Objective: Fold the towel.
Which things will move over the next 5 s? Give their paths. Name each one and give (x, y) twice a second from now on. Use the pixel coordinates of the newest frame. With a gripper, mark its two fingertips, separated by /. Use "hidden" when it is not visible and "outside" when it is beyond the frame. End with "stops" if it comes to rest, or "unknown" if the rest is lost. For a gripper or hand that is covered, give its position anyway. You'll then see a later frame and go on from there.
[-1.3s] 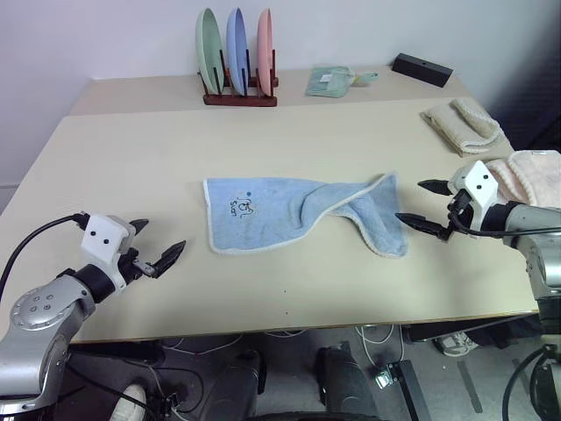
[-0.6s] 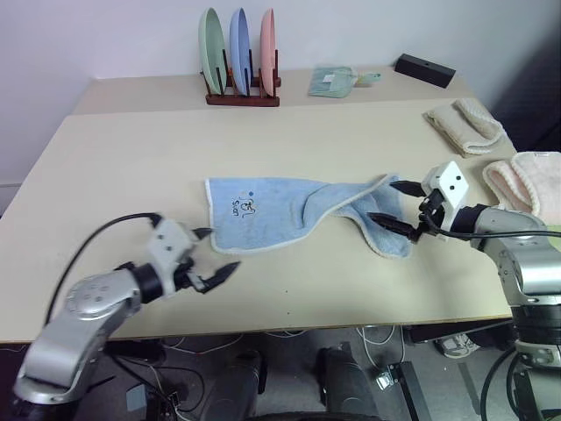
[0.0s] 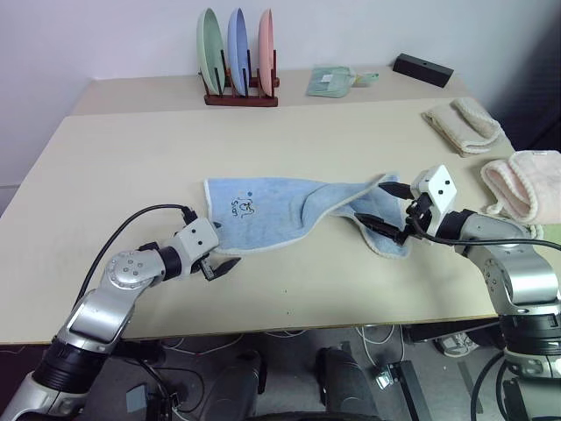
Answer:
light blue towel: (302, 213) (295, 215) (287, 218) (280, 219) (270, 200) (260, 180) (254, 195) (252, 207) (250, 218) stops
left gripper: (221, 225)/(241, 258) (208, 233)/(222, 256) (195, 241)/(203, 253) (185, 248)/(188, 252) (168, 230)/(172, 234) (152, 212)/(155, 216) (141, 226)/(144, 230) (143, 227)/(148, 232) (145, 227)/(152, 234) (124, 205)/(145, 212) (112, 185)/(143, 195)
right gripper: (378, 184)/(354, 214) (366, 176)/(352, 208) (353, 167)/(350, 201) (337, 164)/(345, 197) (344, 167)/(349, 189) (351, 170)/(353, 180) (360, 197)/(361, 202) (353, 193)/(353, 202) (345, 189)/(346, 202) (356, 161)/(350, 188) (381, 161)/(365, 194)

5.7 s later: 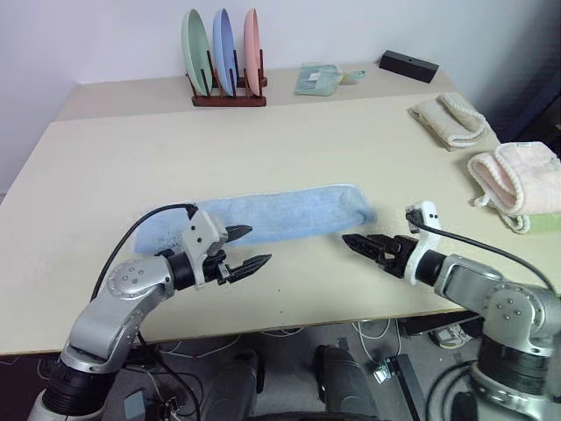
light blue towel: (252, 218) (252, 218) (302, 213) (302, 218) (294, 221) (294, 221) (294, 221) (294, 221) (288, 219) (233, 213) (248, 220)
left gripper: (252, 228)/(272, 255) (258, 239)/(276, 268) (257, 244)/(275, 272) (261, 243)/(279, 271) (260, 244)/(280, 271) (250, 245)/(263, 262) (239, 241)/(246, 246) (224, 221)/(226, 216) (215, 221)/(216, 218) (186, 184)/(188, 187) (268, 234)/(274, 236)
right gripper: (358, 237)/(342, 237) (355, 210)/(349, 202) (415, 200)/(413, 197) (334, 205)/(331, 208) (320, 209)/(308, 229) (315, 194)/(302, 222) (313, 179)/(299, 214) (304, 179)/(291, 219) (302, 186)/(288, 228) (309, 201)/(298, 240) (309, 207)/(298, 244)

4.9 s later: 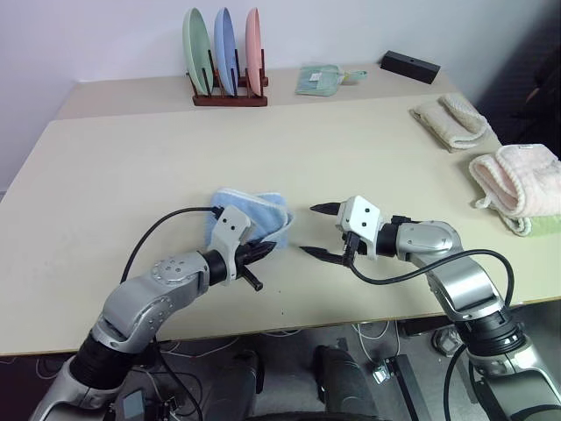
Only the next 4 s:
light blue towel: (249, 219) (246, 221) (248, 221) (246, 223) (245, 224) (245, 218) (304, 208) (379, 198) (436, 188)
left gripper: (274, 242)/(277, 243) (244, 202)/(262, 208) (228, 216)/(234, 218) (202, 214)/(206, 215) (197, 233)/(201, 234) (204, 237)/(207, 239) (219, 231)/(222, 233) (236, 223)/(240, 225) (222, 208)/(225, 210)
right gripper: (309, 208)/(298, 246) (309, 202)/(298, 236) (274, 213)/(268, 223) (287, 199)/(272, 215) (292, 211)/(270, 223) (269, 215)/(262, 215) (330, 206)/(328, 200) (414, 195)/(413, 184) (491, 174)/(494, 158)

